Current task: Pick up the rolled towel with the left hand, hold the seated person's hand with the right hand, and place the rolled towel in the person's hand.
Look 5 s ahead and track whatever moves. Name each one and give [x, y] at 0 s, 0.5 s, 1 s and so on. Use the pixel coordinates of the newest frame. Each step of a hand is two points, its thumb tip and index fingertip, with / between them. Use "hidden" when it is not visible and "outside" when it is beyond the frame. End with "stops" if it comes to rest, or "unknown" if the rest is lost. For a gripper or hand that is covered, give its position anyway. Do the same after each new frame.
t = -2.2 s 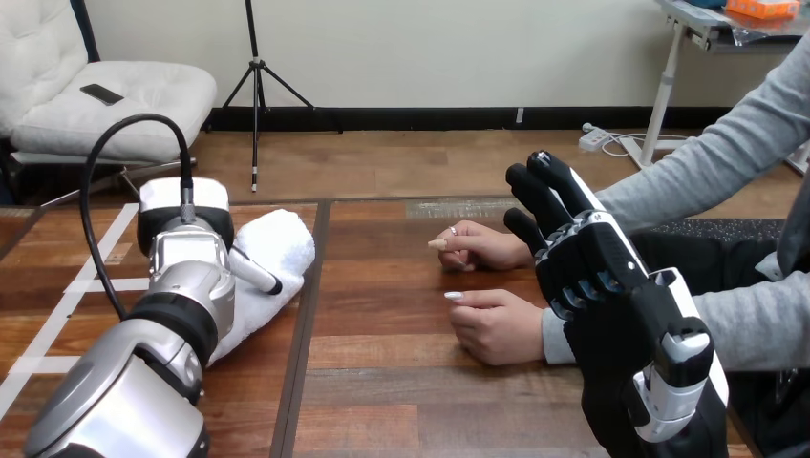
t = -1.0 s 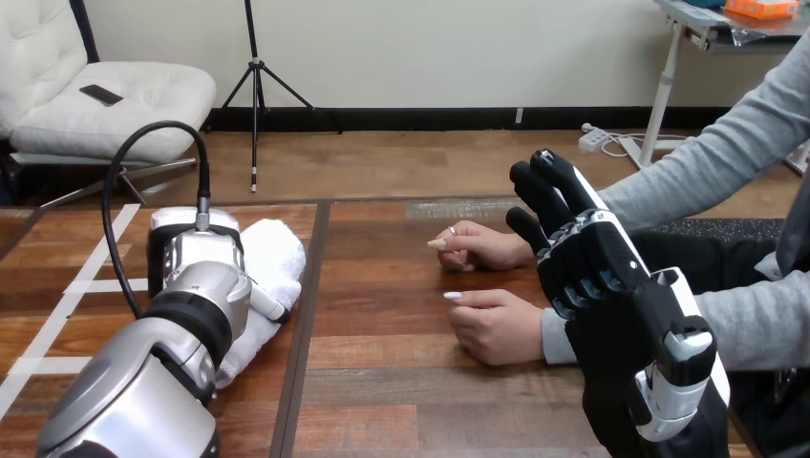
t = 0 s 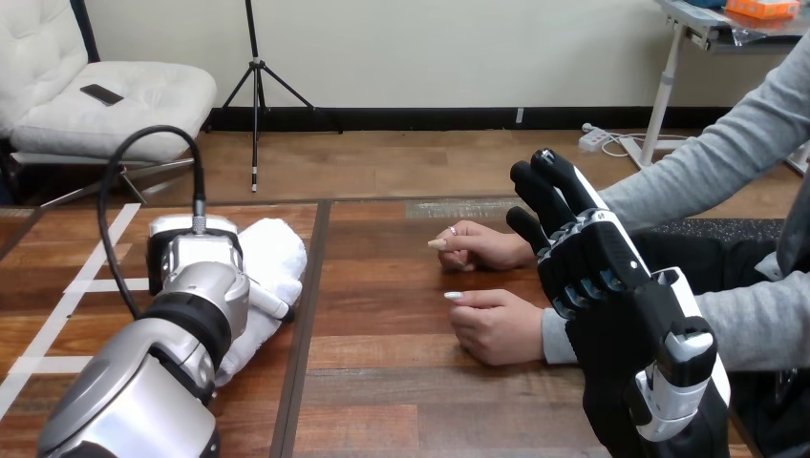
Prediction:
white rolled towel: [242, 300] [246, 296] [247, 294] [244, 294] [243, 293] [251, 290] [270, 282] [283, 280] [288, 289] [286, 299] [287, 312]
left robot hand: [291, 315]/[221, 282] [281, 322]/[228, 280] [275, 326]/[231, 279] [270, 328]/[232, 279] [268, 328]/[234, 277] [275, 324]/[240, 273] [295, 312]/[264, 259] [311, 304]/[278, 252] [319, 310]/[281, 259] [322, 315]/[279, 269] [328, 327]/[278, 279]
right robot hand: [658, 280]/[542, 152] [658, 280]/[542, 152] [658, 280]/[542, 152] [658, 280]/[542, 152] [657, 280]/[541, 153] [654, 280]/[539, 153] [653, 281]/[536, 155] [646, 282]/[534, 157] [638, 287]/[532, 162] [628, 295]/[529, 173] [617, 310]/[525, 198]

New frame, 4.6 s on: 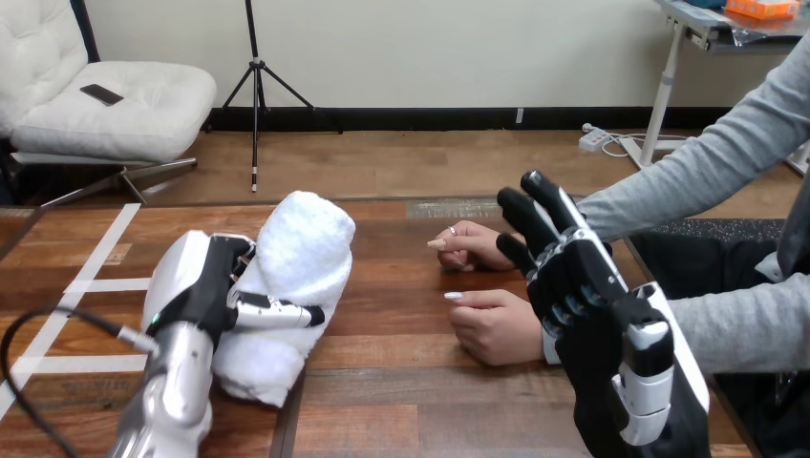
white rolled towel: [286, 300] [287, 314] [297, 313] [302, 282] [282, 227] [253, 193] [248, 203] [243, 205] stops
left robot hand: [323, 315]/[278, 269] [329, 329]/[278, 280] [342, 331]/[283, 277] [353, 308]/[281, 247] [345, 261]/[255, 200] [328, 230]/[226, 172] [322, 236]/[223, 182] [317, 237]/[220, 185] stops
right robot hand: [626, 296]/[529, 175] [616, 313]/[524, 202] [611, 312]/[526, 213] [599, 300]/[522, 205] [588, 292]/[514, 192] [578, 297]/[509, 202] [566, 300]/[505, 224] [578, 288]/[512, 224] [580, 273]/[522, 215] [565, 282]/[527, 218] [547, 299]/[531, 225]

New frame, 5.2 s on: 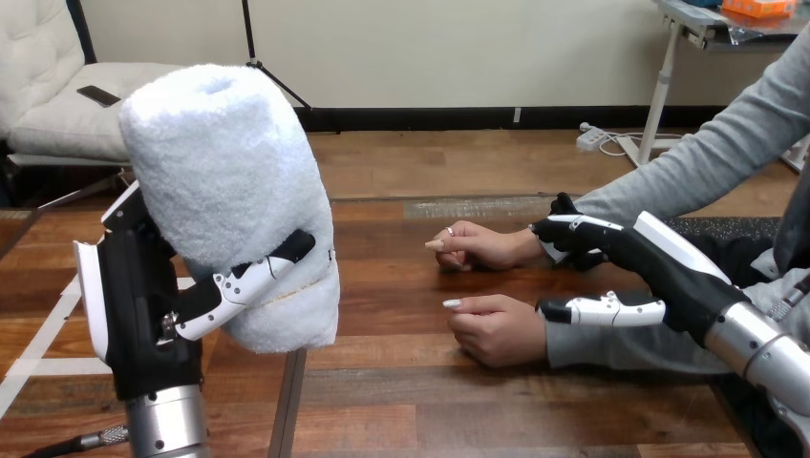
right robot hand: [539, 307]/[533, 228] [537, 328]/[535, 246] [536, 349]/[536, 263] [537, 358]/[542, 272] [539, 366]/[543, 281] [540, 369]/[538, 285] [541, 371]/[536, 287] [543, 372]/[535, 290] [543, 370]/[534, 289] [539, 367]/[535, 286] [535, 364]/[535, 283]
human hand (nearer) on the right: [443, 304]/[453, 323] [445, 304]/[454, 323] [446, 304]/[455, 324] [447, 304]/[456, 324] [447, 302]/[456, 323] [443, 304]/[453, 324] [433, 308]/[446, 325] [425, 315]/[439, 329] [422, 318]/[436, 330] stops

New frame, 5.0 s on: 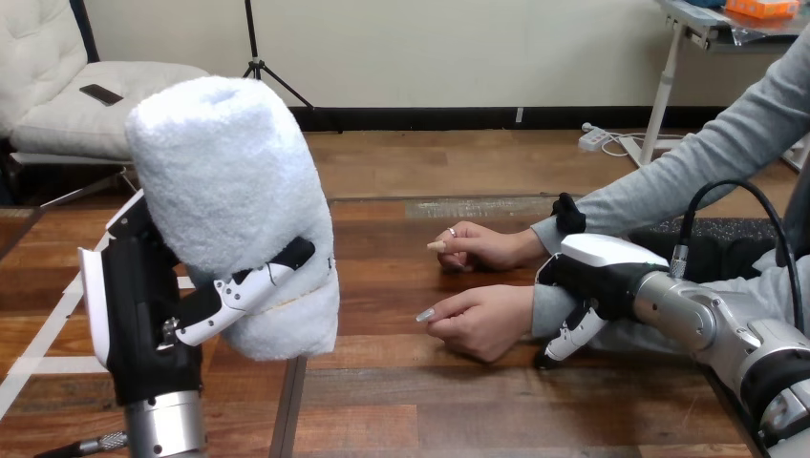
white rolled towel: [238, 215] [228, 215] [227, 215] [228, 215] [228, 215] [230, 215] [232, 217] [235, 221] [241, 223] [257, 220] [272, 217]
left robot hand: [313, 244]/[216, 195] [302, 242]/[205, 194] [302, 242]/[204, 194] [302, 242]/[205, 194] [303, 242]/[205, 194] [304, 243]/[207, 194] [307, 245]/[210, 196] [308, 248]/[213, 199] [311, 250]/[220, 202] [322, 244]/[237, 197] [333, 239]/[254, 193]
right robot hand: [535, 364]/[535, 283] [529, 357]/[532, 285] [524, 348]/[529, 284] [518, 342]/[527, 282] [515, 339]/[527, 280] stops
human hand (nearer) on the right: [418, 319]/[432, 330] [414, 320]/[428, 332] [409, 315]/[423, 327] [406, 299]/[418, 315] [407, 283]/[417, 301] [409, 280]/[418, 299] [411, 273]/[420, 293] [411, 265]/[419, 286] [411, 258]/[417, 281] [409, 260]/[406, 286] [407, 261]/[395, 291]

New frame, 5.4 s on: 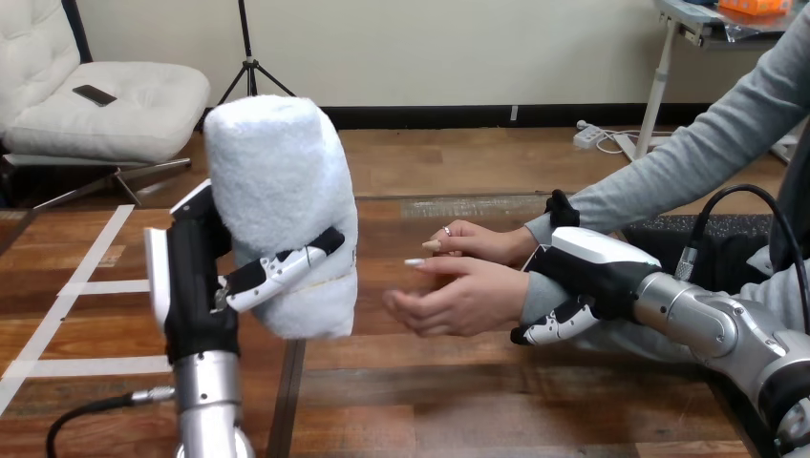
white rolled towel: [285, 215] [294, 214] [302, 213] [309, 200] [316, 187] [321, 179] [323, 180] [330, 185] [336, 188] [341, 189] [349, 191]
left robot hand: [342, 235]/[268, 190] [347, 230]/[278, 188] [353, 225]/[287, 186] [360, 213]/[295, 173] [367, 201]/[302, 161] [372, 194]/[307, 154] [374, 196]/[309, 155] [378, 200]/[314, 158] [384, 203]/[320, 161] [389, 205]/[326, 163] [397, 207]/[334, 165]
right robot hand: [511, 335]/[525, 272] [511, 338]/[524, 274] [510, 340]/[523, 276] [509, 340]/[523, 275] [509, 339]/[523, 275] [508, 335]/[522, 270] [506, 333]/[520, 267] [501, 331]/[518, 266] [495, 327]/[515, 265] [491, 325]/[511, 263] [488, 325]/[508, 262]
human hand (nearer) on the right: [405, 262]/[386, 295] [404, 264]/[380, 307] [402, 266]/[375, 319] [402, 264]/[373, 316] [402, 262]/[371, 314] [403, 252]/[370, 304] [403, 246]/[369, 299] [401, 243]/[367, 299] stops

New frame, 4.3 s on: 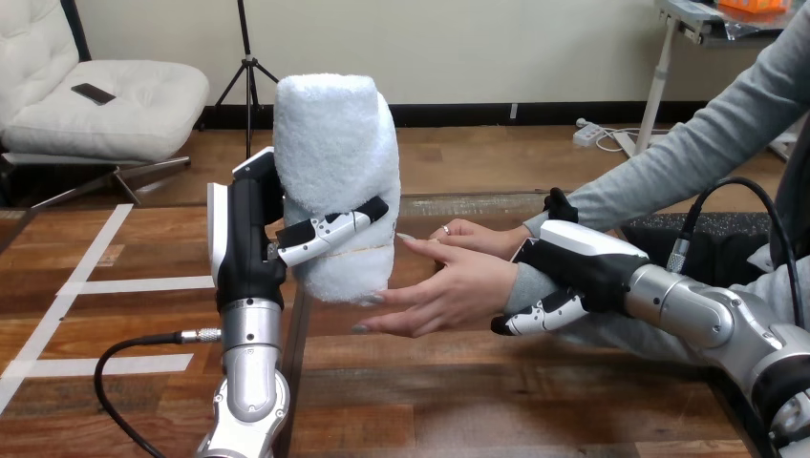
white rolled towel: [338, 189] [346, 190] [354, 192] [361, 194] stops
left robot hand: [386, 204]/[323, 162] [394, 206]/[331, 164] [402, 208]/[339, 166] [409, 210]/[346, 169] stops
right robot hand: [492, 325]/[513, 263] [489, 325]/[509, 262] [486, 324]/[506, 261] [483, 325]/[503, 261] [479, 327]/[499, 262] [478, 328]/[499, 264] [478, 328]/[497, 264] [473, 320]/[492, 256] [470, 311]/[489, 248] stops
human hand (nearer) on the right: [397, 235]/[363, 297] [399, 238]/[364, 296] [400, 241]/[365, 296] [402, 243]/[365, 293] [403, 245]/[364, 287] [404, 246]/[367, 286] [405, 247]/[371, 280] [402, 245]/[353, 280] [400, 240]/[348, 276] [401, 240]/[353, 275] [403, 241]/[355, 275]

